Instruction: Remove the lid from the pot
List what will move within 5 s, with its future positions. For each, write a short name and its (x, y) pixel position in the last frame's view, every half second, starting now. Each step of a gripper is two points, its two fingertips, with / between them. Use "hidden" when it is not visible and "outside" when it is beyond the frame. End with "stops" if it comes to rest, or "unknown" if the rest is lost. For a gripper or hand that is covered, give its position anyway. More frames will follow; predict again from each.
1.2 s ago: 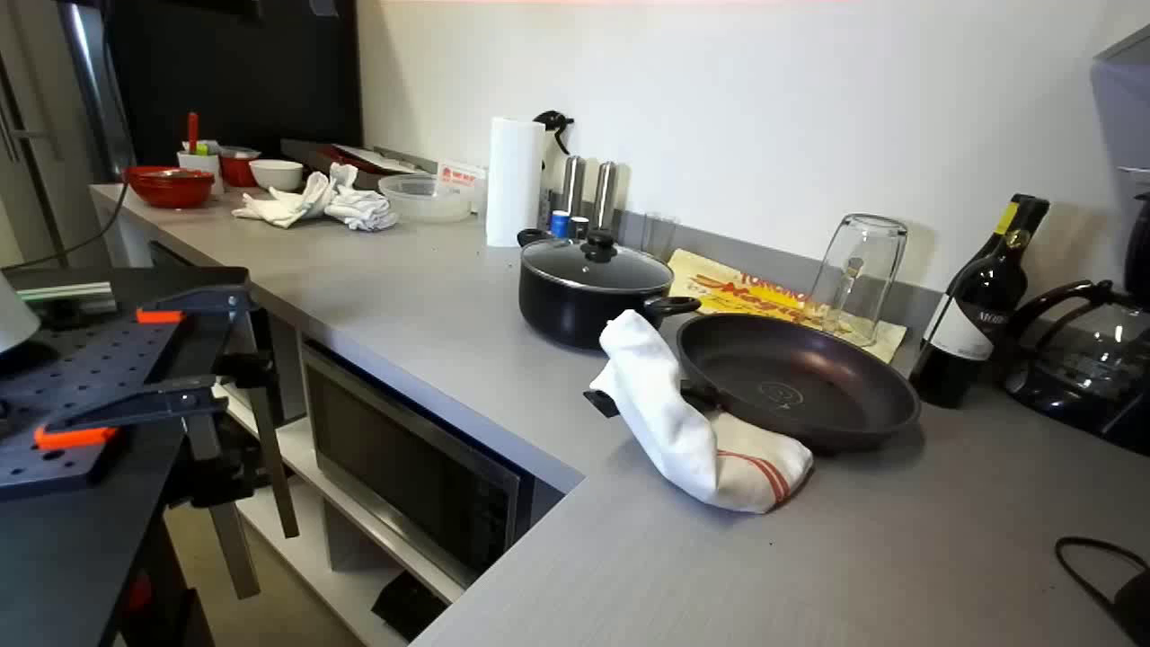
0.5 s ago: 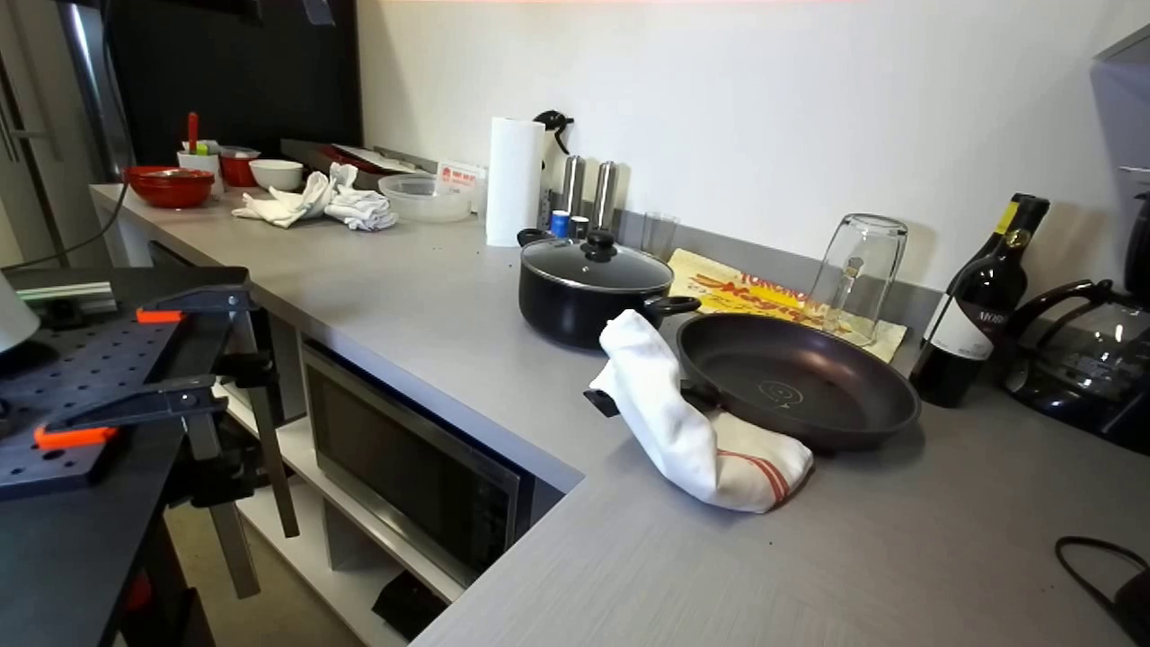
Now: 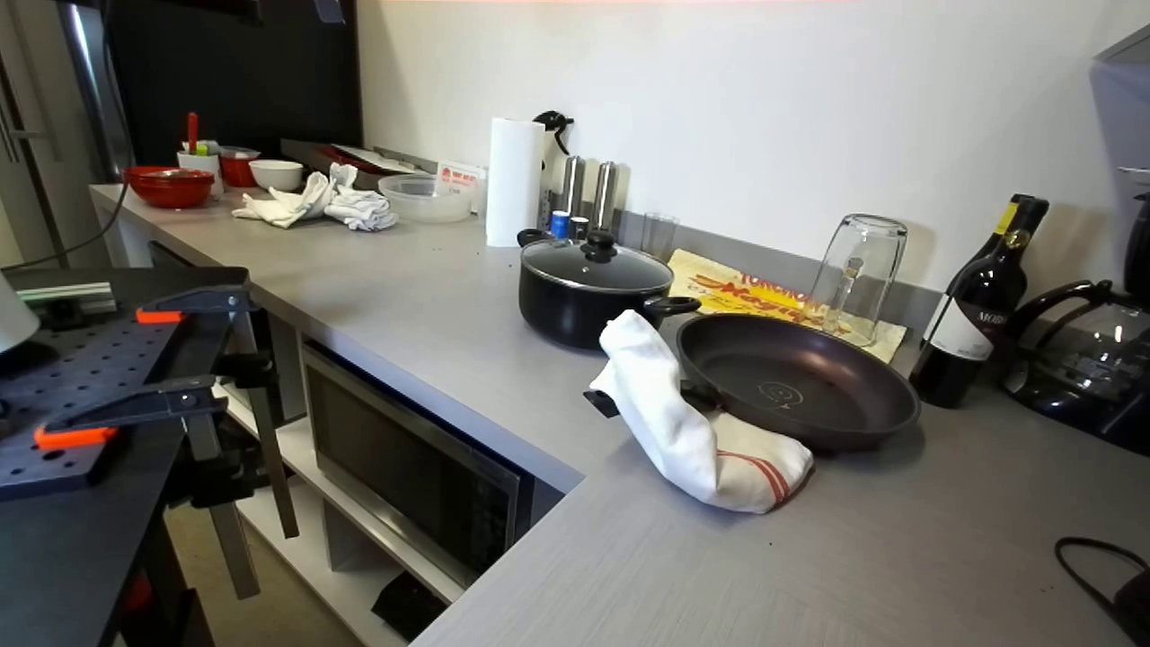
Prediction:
gripper: outside/(337, 24) (406, 45)/(383, 56) (476, 94)/(443, 96) (537, 131)/(499, 128) (587, 157)/(545, 150) (605, 193)/(562, 182) (609, 219)/(567, 205) (610, 239)/(568, 223) (618, 248)/(576, 231) (619, 251)/(584, 237) (612, 251)/(589, 242)

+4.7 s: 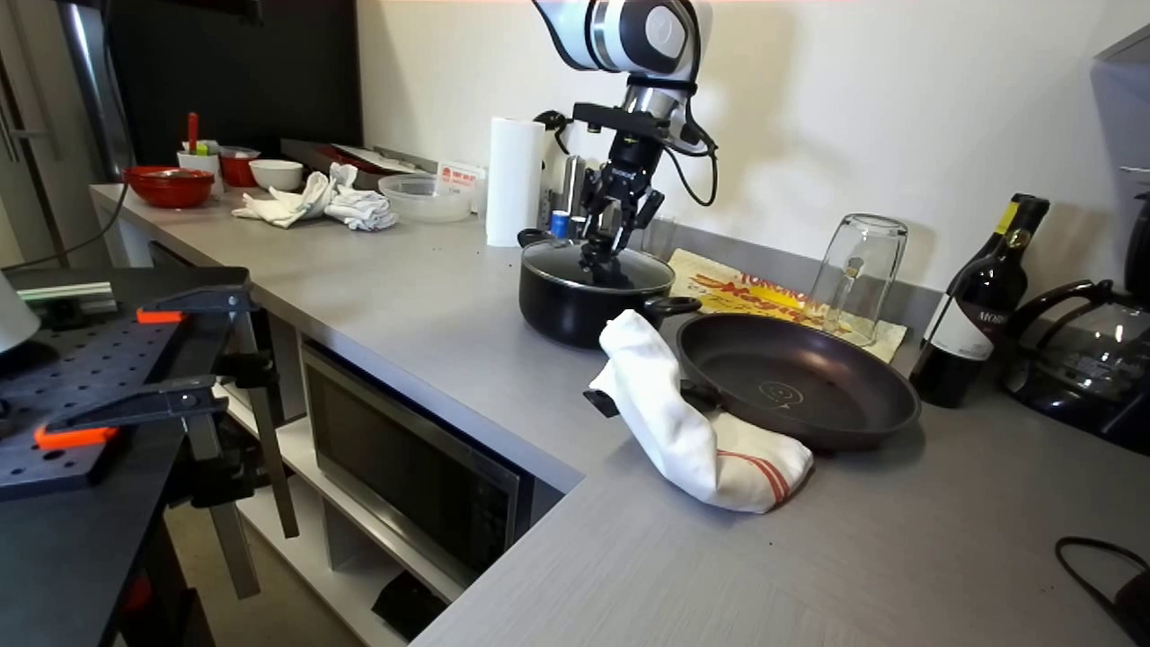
glass lid with black knob: (597, 262) (598, 261) (598, 244) (551, 240) (505, 235) (460, 237) (422, 264) (419, 282) (421, 299) (422, 313) (422, 313)
gripper: (615, 252)/(588, 241) (612, 251)/(589, 242) (613, 230)/(590, 222) (592, 199)/(568, 191) (532, 205)/(508, 197) (471, 219)/(447, 210) (435, 248)/(411, 238) (430, 278)/(407, 268) (435, 295)/(414, 285) (439, 297)/(411, 282) (452, 293)/(412, 273)

